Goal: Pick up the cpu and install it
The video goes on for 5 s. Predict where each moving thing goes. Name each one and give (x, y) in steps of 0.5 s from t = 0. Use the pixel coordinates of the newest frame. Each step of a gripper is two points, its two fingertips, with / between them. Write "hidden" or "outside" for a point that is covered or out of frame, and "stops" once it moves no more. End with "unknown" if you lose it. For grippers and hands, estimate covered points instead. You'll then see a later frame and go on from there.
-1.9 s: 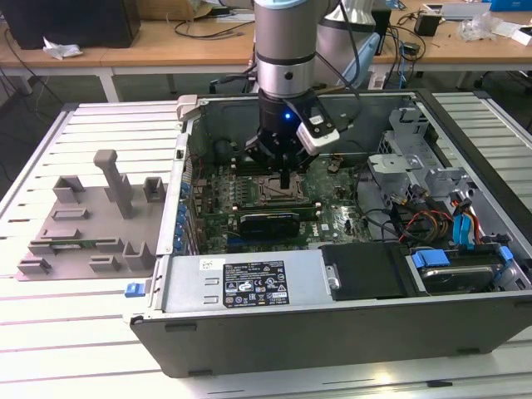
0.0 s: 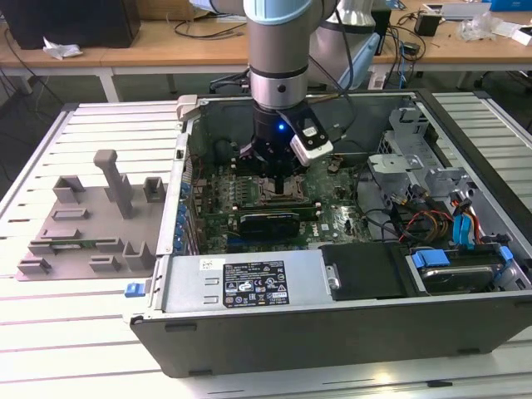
gripper: (280, 192)/(280, 192) (279, 192)/(278, 193) (278, 195)/(278, 195) (275, 195)/(275, 196) (271, 200)/(271, 200) (268, 200)/(268, 200) (268, 199)/(268, 199) (267, 199)/(267, 200) (267, 194)/(267, 194) (268, 184)/(267, 184) (274, 183)/(273, 183)

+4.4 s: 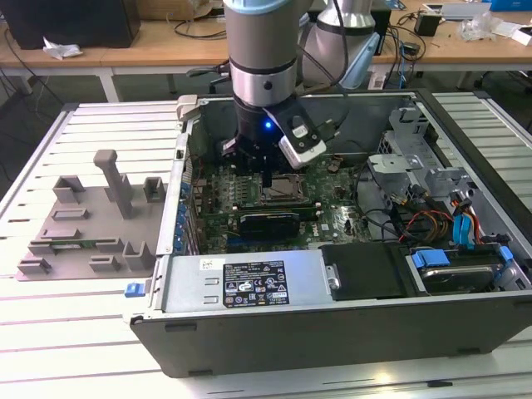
gripper: (268, 186)/(267, 186) (272, 183)/(272, 183) (283, 183)/(283, 183) (281, 187)/(280, 187) (277, 189)/(277, 189) (272, 190)/(271, 190) (274, 194)/(274, 194) (274, 194)/(273, 194) (272, 196)/(272, 196) (272, 198)/(271, 198) (268, 198)/(267, 198)

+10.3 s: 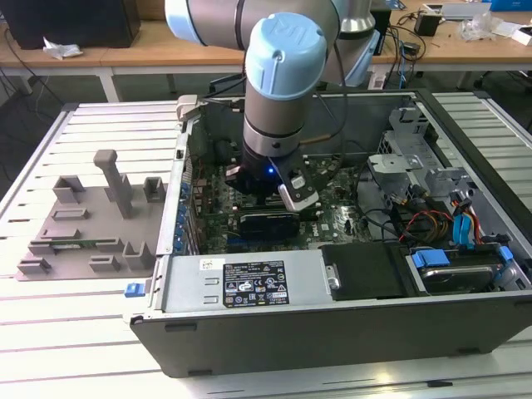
gripper: (261, 201)/(260, 201) (259, 199)/(259, 199) (259, 199)/(259, 199) (259, 193)/(259, 193) (259, 186)/(259, 186) (260, 181)/(260, 181) (269, 179)/(269, 179) (276, 182)/(276, 182) (277, 185)/(277, 185) (276, 189)/(275, 189) (274, 191)/(274, 191)

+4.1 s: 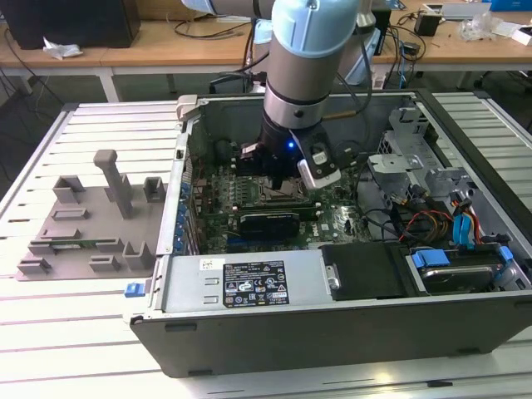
gripper: (277, 186)/(277, 186) (275, 190)/(274, 190) (275, 192)/(274, 192) (274, 193)/(274, 193) (269, 195)/(269, 195) (267, 196)/(267, 196) (266, 199)/(265, 199) (264, 199)/(264, 199) (264, 199)/(264, 198) (269, 197)/(269, 197) (271, 196)/(270, 196)

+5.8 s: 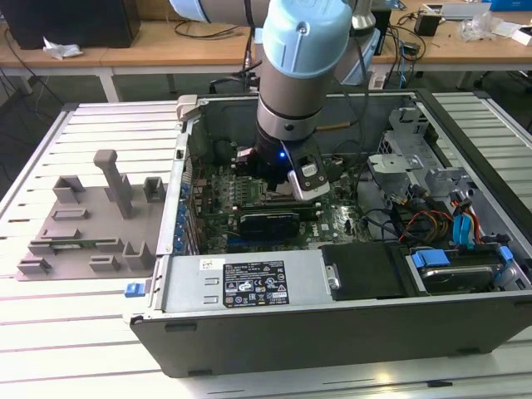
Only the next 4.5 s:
gripper: (273, 187)/(273, 187) (275, 182)/(275, 182) (281, 183)/(281, 183) (282, 189)/(282, 189) (277, 194)/(277, 194) (267, 199)/(266, 199) (266, 198)/(266, 197) (264, 199)/(264, 199) stops

